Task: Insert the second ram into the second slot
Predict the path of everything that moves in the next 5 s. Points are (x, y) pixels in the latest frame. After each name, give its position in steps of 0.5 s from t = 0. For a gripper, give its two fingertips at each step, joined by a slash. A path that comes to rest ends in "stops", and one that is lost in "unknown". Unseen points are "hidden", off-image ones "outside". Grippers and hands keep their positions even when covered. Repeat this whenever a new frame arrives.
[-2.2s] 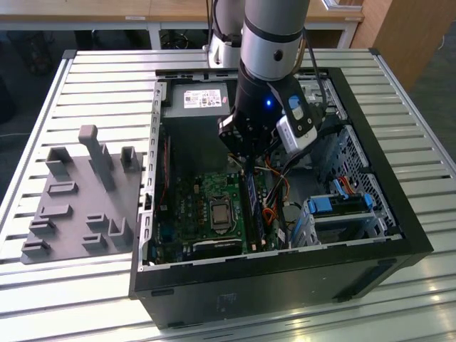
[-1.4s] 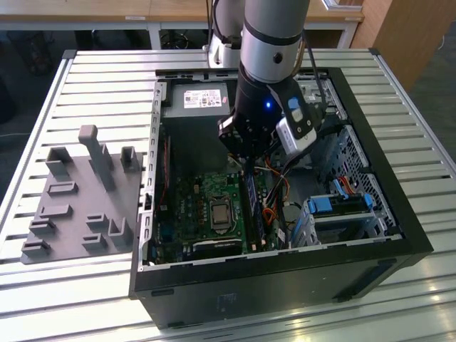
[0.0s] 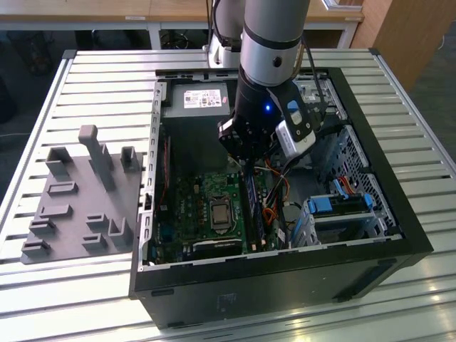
black robot gripper: (245, 167)/(252, 167) (245, 168)/(252, 168) (245, 169)/(252, 169) (245, 170)/(252, 170) (245, 171)/(252, 171) (245, 172)/(252, 172) (245, 173)/(252, 173) (244, 175)/(252, 175) stops

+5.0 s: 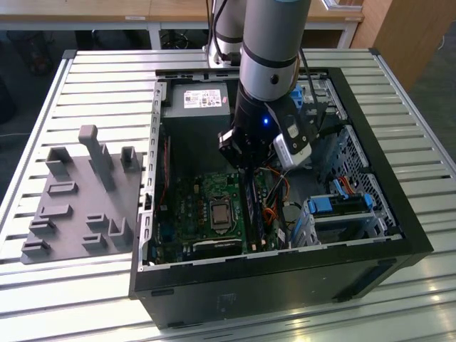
RAM stick: (249, 192) (250, 196) (250, 200) (250, 203) (250, 205) (250, 206) (250, 206) (251, 207) (251, 209) stops
black robot gripper: (244, 177)/(252, 177) (245, 182)/(252, 182) (245, 186)/(252, 186) (246, 190)/(252, 190) (246, 192)/(252, 192) (246, 193)/(252, 193) (246, 194)/(253, 194) (247, 195)/(254, 195) (247, 197)/(253, 197) stops

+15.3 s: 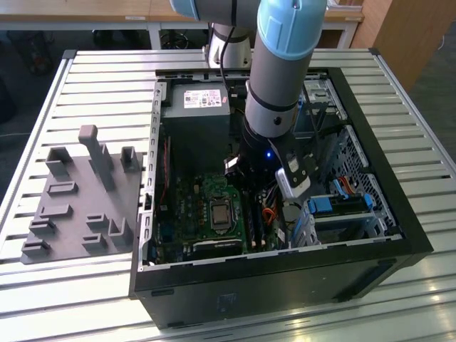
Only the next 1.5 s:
black robot gripper: (248, 203)/(253, 203) (248, 200)/(253, 200) (249, 197)/(254, 197) (249, 194)/(254, 194)

